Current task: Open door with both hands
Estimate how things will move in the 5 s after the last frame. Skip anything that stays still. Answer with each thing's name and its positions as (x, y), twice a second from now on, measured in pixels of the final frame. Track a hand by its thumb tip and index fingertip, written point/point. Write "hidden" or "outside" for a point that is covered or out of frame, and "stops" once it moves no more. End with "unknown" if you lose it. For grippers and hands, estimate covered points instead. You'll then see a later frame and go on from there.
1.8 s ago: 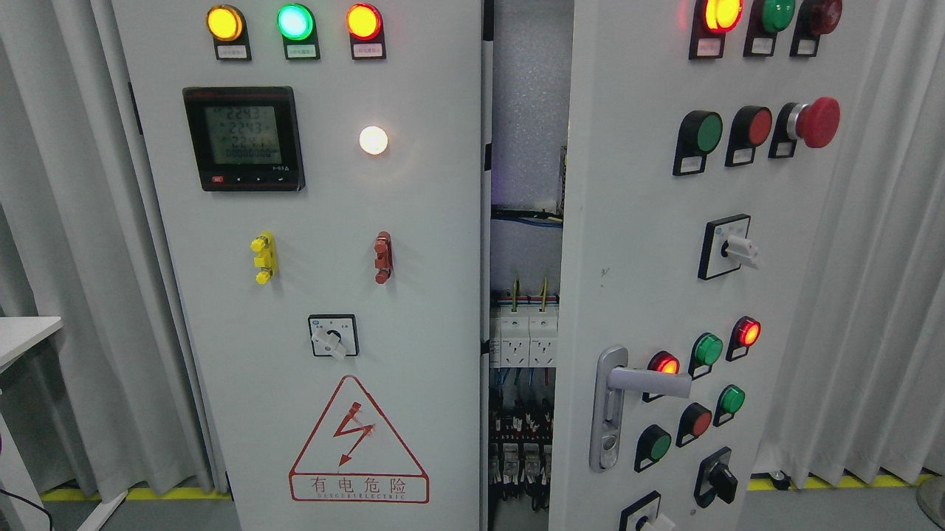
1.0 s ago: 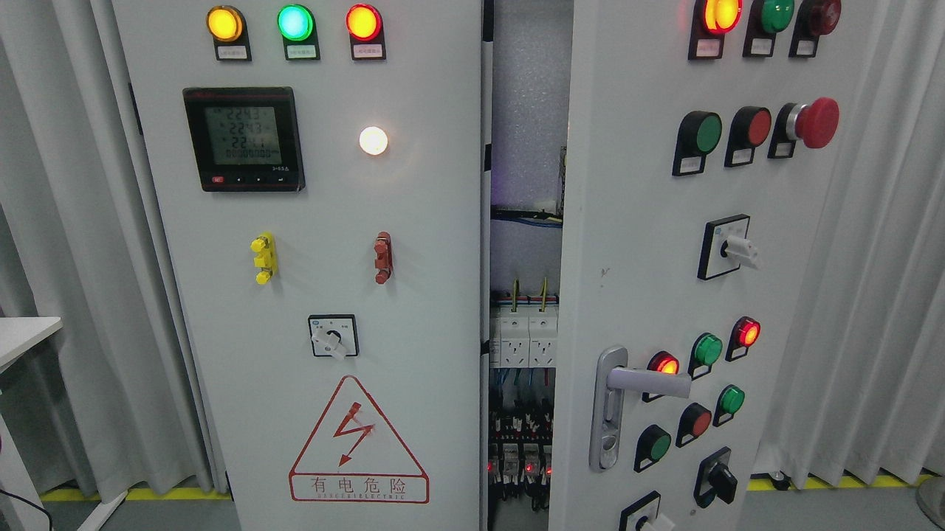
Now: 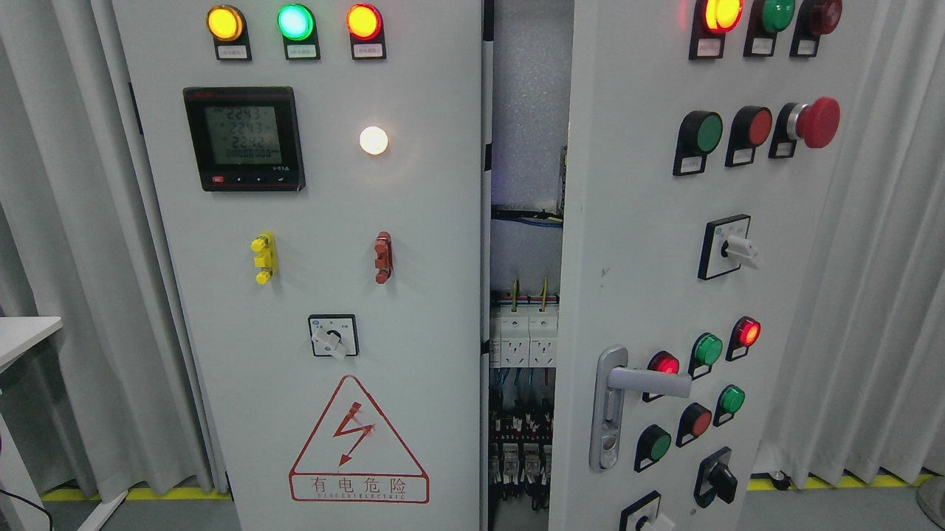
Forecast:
left robot hand: outside outside outside outside (300, 364)/(405, 379) (329, 274)/(441, 295) (359, 184)/(478, 210) (411, 152)/(536, 185) (463, 173)/(574, 210) (505, 171)/(604, 215) (544, 162)/(634, 211)

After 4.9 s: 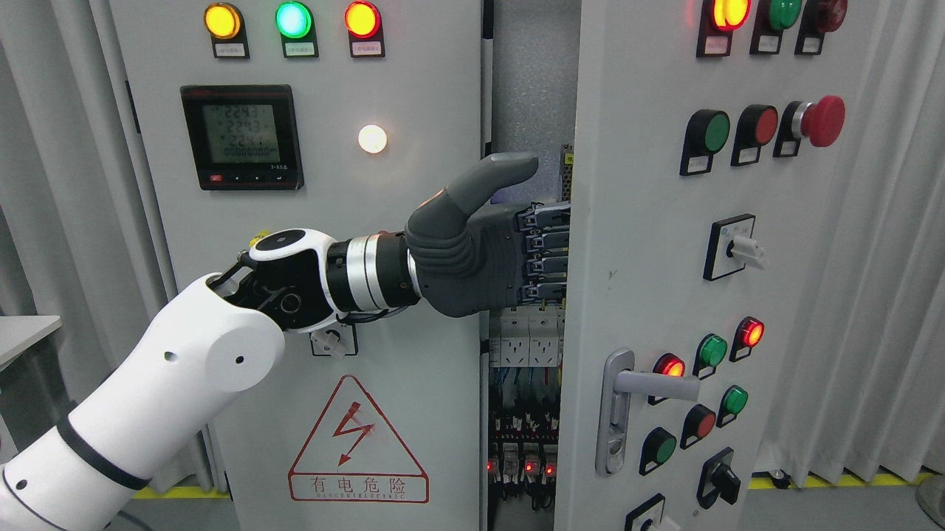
grey cabinet door with handle and buttons: (691, 255) (707, 257) (723, 260) (791, 265) (836, 268) (853, 268) (864, 267) (874, 266) stops
left robot hand: (536, 162)/(628, 211) (581, 163)/(661, 213) (626, 164)/(694, 215) (688, 176)/(776, 227) (753, 179)/(852, 239) (832, 192)/(899, 252) (916, 206)/(937, 264) (943, 208)/(944, 269) (944, 209)/(944, 271) (944, 213)/(944, 276) (944, 222)/(944, 285)

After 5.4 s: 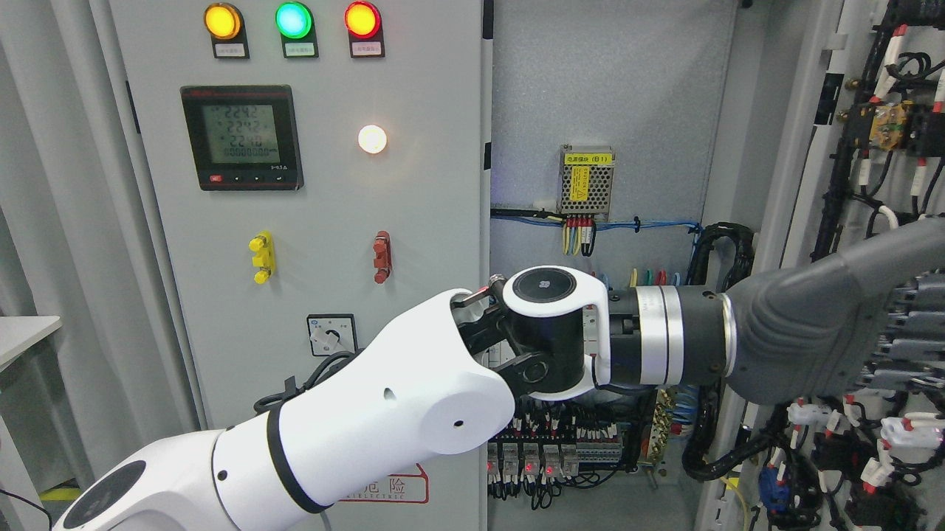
left robot hand: (944, 230)/(944, 294) (831, 270)/(890, 315) outside outside outside outside outside outside outside outside outside
right robot hand: outside outside outside outside outside outside outside outside (627, 512)/(580, 475) (614, 414)/(566, 353) (595, 333)/(544, 294)

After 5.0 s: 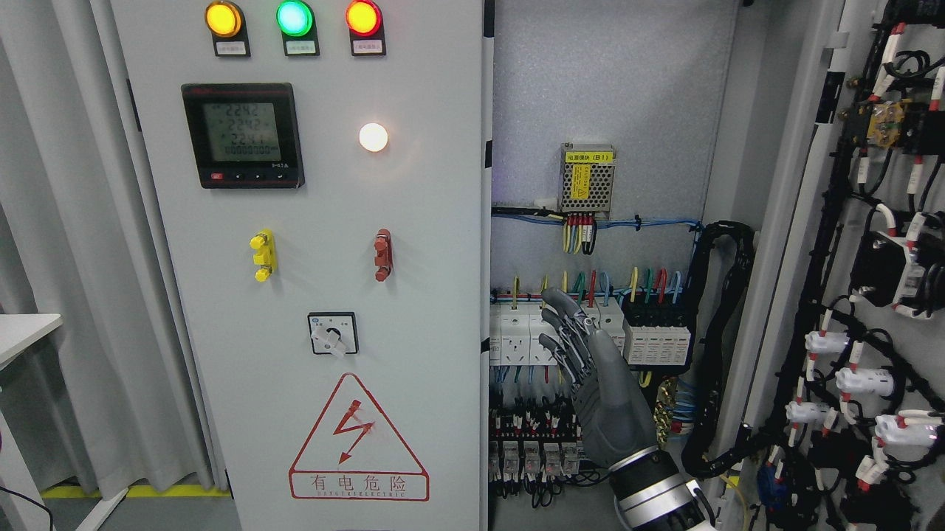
grey cabinet door with meter and warning sign: (331, 252) (331, 253) (331, 253) (331, 254) (331, 254) (331, 254) (331, 254) (330, 254) (328, 255) (326, 256) (310, 259)
right robot hand: (595, 332)/(543, 294) (573, 306)/(525, 276) (551, 280)/(506, 258) (531, 265)/(490, 251) (516, 267)/(478, 258) (516, 267)/(479, 257) (520, 270)/(481, 260) (521, 273)/(480, 265) (524, 277)/(478, 268) (527, 281)/(477, 272) (528, 286)/(468, 274)

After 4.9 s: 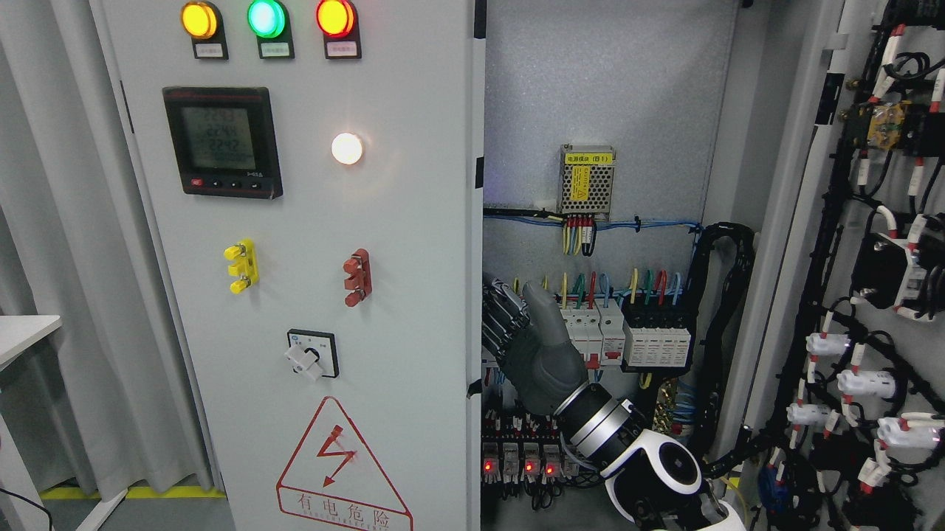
grey cabinet door with meter and warning sign: (319, 258) (272, 263) (229, 264) (185, 266) (145, 267) (125, 267) (106, 267) (92, 267) (83, 267) (77, 267) (73, 267)
right robot hand: (529, 283)/(472, 273) (527, 296)/(447, 279) (468, 350)/(371, 335) (409, 403)/(295, 391) (353, 450)/(223, 442) (307, 480)/(186, 475) (274, 489)/(151, 492) (240, 494)/(118, 503) (203, 504)/(87, 515) (175, 507)/(67, 521) (151, 511)/(54, 526)

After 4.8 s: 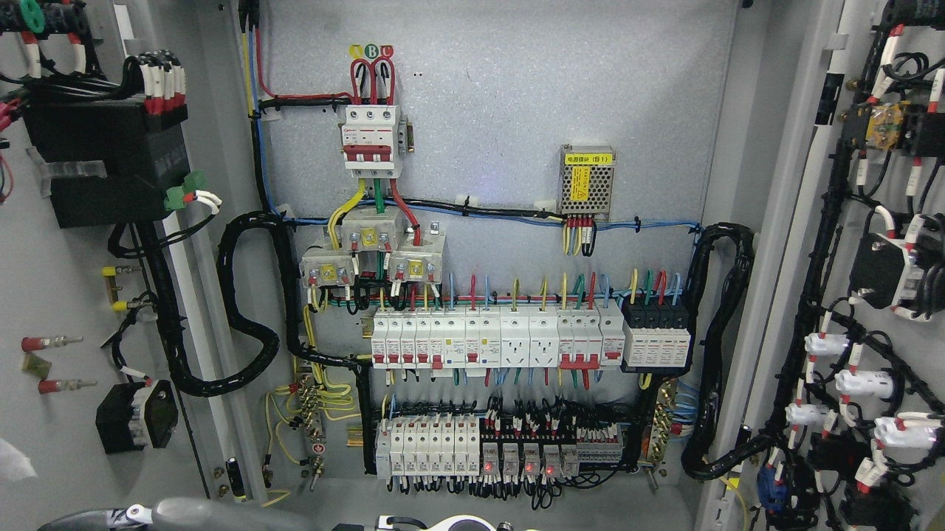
right robot hand: (156, 510)/(61, 525) (143, 512)/(45, 528) (130, 513)/(29, 530) (162, 504)/(51, 518) (226, 487)/(100, 497) (282, 511)/(181, 493) (381, 530)/(325, 512) outside outside outside outside

